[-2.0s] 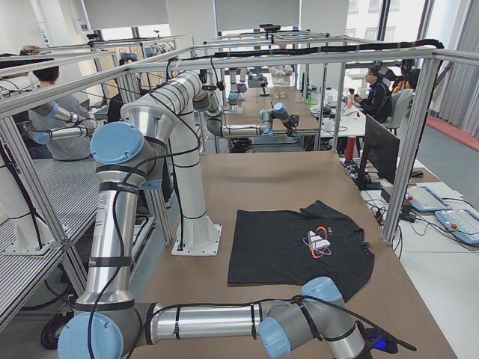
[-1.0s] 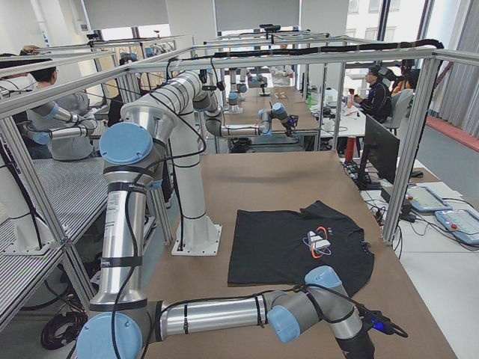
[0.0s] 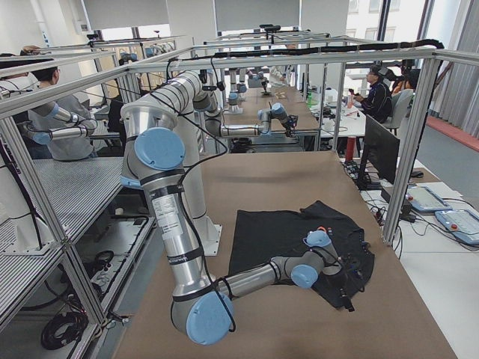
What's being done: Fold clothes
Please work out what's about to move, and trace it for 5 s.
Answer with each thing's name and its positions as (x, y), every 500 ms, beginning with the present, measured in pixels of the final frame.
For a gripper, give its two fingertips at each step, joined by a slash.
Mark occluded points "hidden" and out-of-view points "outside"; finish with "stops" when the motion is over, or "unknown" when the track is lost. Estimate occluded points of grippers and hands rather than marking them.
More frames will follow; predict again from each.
left gripper: (352, 311)/(348, 307) (349, 313)/(346, 309) (347, 313)/(345, 310) (342, 297)/(340, 295) (338, 281)/(336, 279) (334, 268)/(332, 267) (331, 263)/(330, 261) (328, 257)/(327, 256) (325, 258)/(323, 256) (322, 260)/(320, 257) (318, 262)/(317, 258)
right gripper: (290, 138)/(293, 137) (290, 138)/(293, 137) (290, 138)/(293, 137) (290, 138)/(293, 137) (290, 138)/(293, 137) (290, 139)/(294, 138) (291, 142)/(295, 141) (292, 145)/(297, 143) (300, 161)/(304, 159) (309, 181)/(312, 178) (319, 200)/(319, 197)

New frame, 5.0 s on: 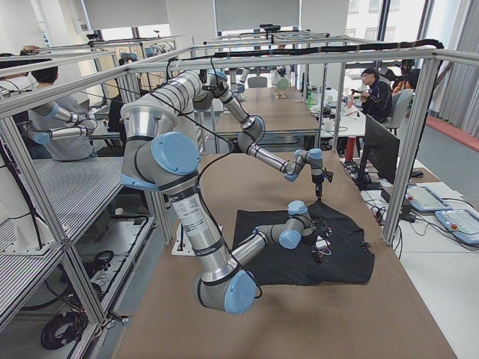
left gripper: (318, 263)/(317, 258) (317, 263)/(316, 258) (317, 263)/(315, 259) (316, 263)/(314, 259) (312, 265)/(311, 260) (307, 266)/(306, 261) (301, 266)/(299, 262) (275, 272)/(273, 267) (250, 278)/(246, 273) (224, 283)/(220, 278) (224, 286)/(219, 281)
right gripper: (319, 200)/(320, 197) (319, 200)/(320, 198) (319, 200)/(320, 198) (319, 200)/(320, 198) (318, 209)/(318, 208) (315, 215)/(316, 213) (313, 219)/(313, 217) (301, 215)/(302, 212) (290, 211)/(291, 208) (279, 207)/(279, 203) (278, 206)/(278, 203)

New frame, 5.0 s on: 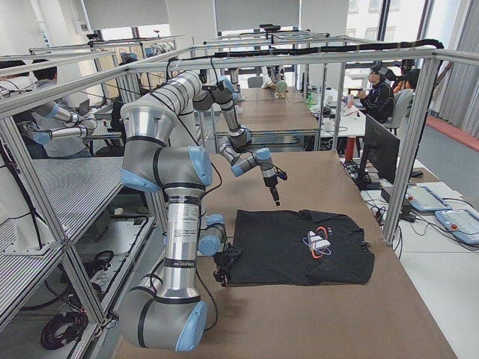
black T-shirt: (301, 248) (301, 247) (301, 247) (301, 247) (301, 247) (301, 246) (301, 246) (297, 246) (300, 246) (308, 247) (316, 246)
left gripper: (225, 286)/(219, 281) (226, 282)/(221, 278) (226, 278)/(223, 275) (227, 274)/(225, 273) (228, 273)/(226, 272) (228, 272)/(226, 271) (228, 271)/(226, 270) (225, 266)/(222, 264) (241, 265)/(239, 263) (271, 266)/(269, 264) (298, 263)/(296, 262)
right gripper: (278, 206)/(278, 203) (268, 207)/(268, 204) (257, 208)/(257, 205) (247, 209)/(246, 206) (243, 209)/(243, 206) (240, 209)/(241, 207) (237, 209)/(239, 207) (235, 203)/(237, 201) (248, 200)/(250, 199) (271, 199)/(273, 197) (291, 193)/(293, 192)

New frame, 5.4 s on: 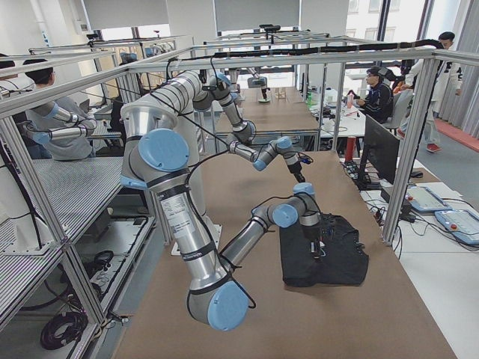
black T-shirt: (322, 246) (324, 246) (326, 246) (326, 247) (326, 248) (326, 248) (326, 248) (326, 248) (322, 249) (318, 250) (288, 255)
left gripper: (318, 261)/(316, 260) (333, 266)/(331, 265) (347, 271)/(344, 269) (348, 270)/(346, 267) (350, 269)/(347, 264) (331, 273)/(328, 269) (311, 278)/(308, 275) (291, 283)/(288, 281) (282, 278)/(279, 276) (274, 271)/(272, 269) (240, 264)/(238, 262)
right gripper: (306, 189)/(308, 188) (317, 194)/(319, 192) (327, 198)/(329, 197) (330, 198)/(332, 196) (332, 198)/(334, 196) (332, 198)/(334, 195) stops

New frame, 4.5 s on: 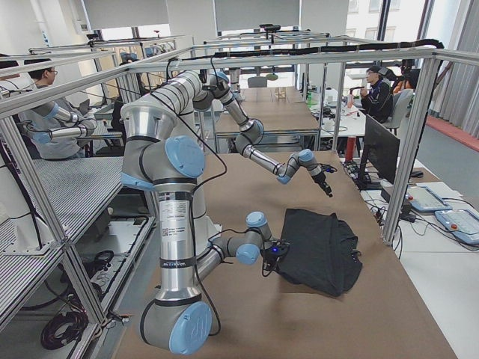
black T-shirt: (317, 251) (286, 255) (257, 260) (257, 260) (257, 260) (257, 260) (258, 259) (262, 256) (267, 252) (272, 249) (282, 248)
left gripper: (274, 270)/(272, 268) (237, 264)/(235, 262) (205, 258)/(203, 256) (222, 258)/(219, 256) (239, 258)/(235, 256) (249, 258)/(245, 256) (252, 259)/(248, 257) (253, 259)/(248, 257) (253, 259)/(248, 257) (254, 258)/(249, 256) (259, 255)/(254, 253)
right gripper: (330, 197)/(332, 194) (328, 198)/(330, 195) (325, 199)/(328, 196) (305, 205)/(309, 203) (285, 211)/(289, 211) (275, 215)/(279, 216) (276, 217)/(279, 218) (282, 213)/(284, 214) (288, 209)/(290, 210) (295, 207)/(298, 207) (312, 210)/(314, 208)

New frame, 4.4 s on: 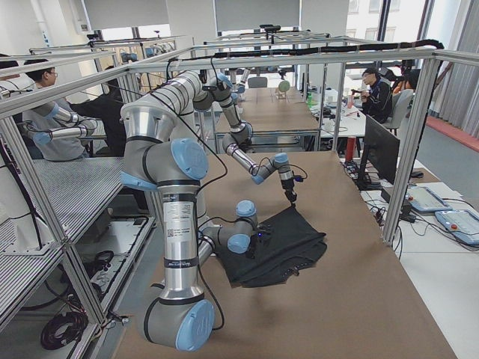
black T-shirt: (271, 249) (280, 248) (289, 247) (297, 247) (297, 247) (297, 247) (297, 247) (297, 247) (294, 248) (290, 250) (287, 251)
left gripper: (253, 259)/(249, 257) (258, 256)/(253, 253) (263, 253)/(258, 250) (267, 250)/(262, 247) (262, 249)/(261, 245) (257, 249)/(258, 245) (257, 249)/(258, 246) (256, 250)/(257, 247) (246, 254)/(247, 252) (244, 256)/(245, 252) (242, 258)/(242, 254)
right gripper: (293, 206)/(295, 206) (309, 210)/(311, 208) (326, 213)/(328, 210) (340, 216)/(341, 211) (332, 214)/(334, 209) (328, 212)/(330, 209) stops

